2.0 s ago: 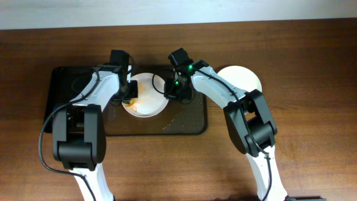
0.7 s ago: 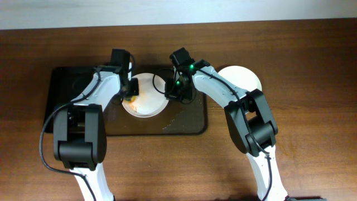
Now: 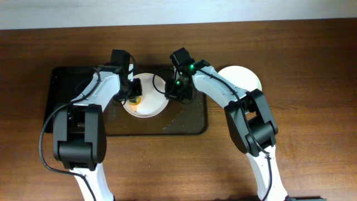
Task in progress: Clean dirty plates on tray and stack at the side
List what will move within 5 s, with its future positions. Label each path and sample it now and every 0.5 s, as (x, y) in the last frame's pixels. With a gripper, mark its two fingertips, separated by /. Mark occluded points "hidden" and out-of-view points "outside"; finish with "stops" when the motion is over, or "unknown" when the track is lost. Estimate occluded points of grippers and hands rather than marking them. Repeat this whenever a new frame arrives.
dirty white plate: (145, 95) (145, 95) (145, 95) (145, 95) (145, 95) (145, 95) (149, 103) (182, 87) (189, 99) (192, 111) (195, 112)
yellow and green sponge: (134, 94) (131, 95) (136, 92) (147, 89) (138, 95) (134, 92) (121, 73) (119, 71) (121, 72) stops
robot's left gripper: (134, 95)/(134, 95) (147, 86)/(147, 86) (141, 104)/(141, 104) (137, 99)/(137, 99) (136, 90)/(136, 90) (144, 97)/(144, 97) (120, 68)/(120, 68) (118, 73)/(118, 73) (123, 73)/(123, 73) stops
robot's right gripper: (167, 98)/(167, 98) (167, 98)/(167, 98) (167, 98)/(167, 98) (167, 98)/(167, 98) (167, 98)/(167, 98) (167, 98)/(167, 98) (173, 100)/(173, 100) (208, 78)/(208, 78) (207, 66)/(207, 66) (213, 78)/(217, 78) (215, 115)/(225, 118)

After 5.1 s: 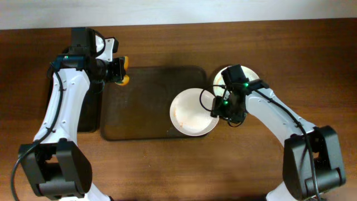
dirty white plate: (195, 112) (192, 111) (178, 103) (184, 83) (199, 80) (217, 83) (236, 86) stops
yellow and green sponge: (123, 71) (123, 69) (123, 66) (125, 72) (125, 77) (124, 81) (124, 86) (105, 92) (89, 97) stops
robot's left gripper: (123, 72)/(123, 72) (123, 70)/(123, 70) (123, 67)/(123, 67) (125, 72)/(125, 72) (127, 75)/(127, 75) (128, 76)/(128, 76) (124, 85)/(124, 85) (80, 94)/(85, 92) (66, 68)/(95, 59) (75, 67)/(103, 59) (75, 67)/(103, 59)
robot's right gripper: (211, 114)/(224, 118) (214, 117)/(214, 118) (202, 105)/(203, 105) (205, 84)/(205, 84) (246, 74)/(247, 74) (253, 90)/(266, 97) (203, 83)/(222, 87) (201, 84)/(220, 87) (213, 69)/(238, 71) (271, 103)/(309, 103) (282, 106)/(317, 113)

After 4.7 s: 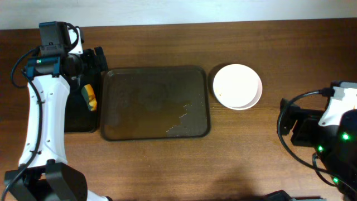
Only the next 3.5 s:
robot's left gripper: (75, 67)/(103, 59) (75, 67)/(103, 59) (75, 67)/(103, 59) (73, 67)/(102, 59) (73, 101)/(108, 102) (85, 129)/(116, 131) stops
robot's right gripper: (281, 99)/(322, 105) (262, 116)/(294, 116) (250, 122)/(278, 120) stops

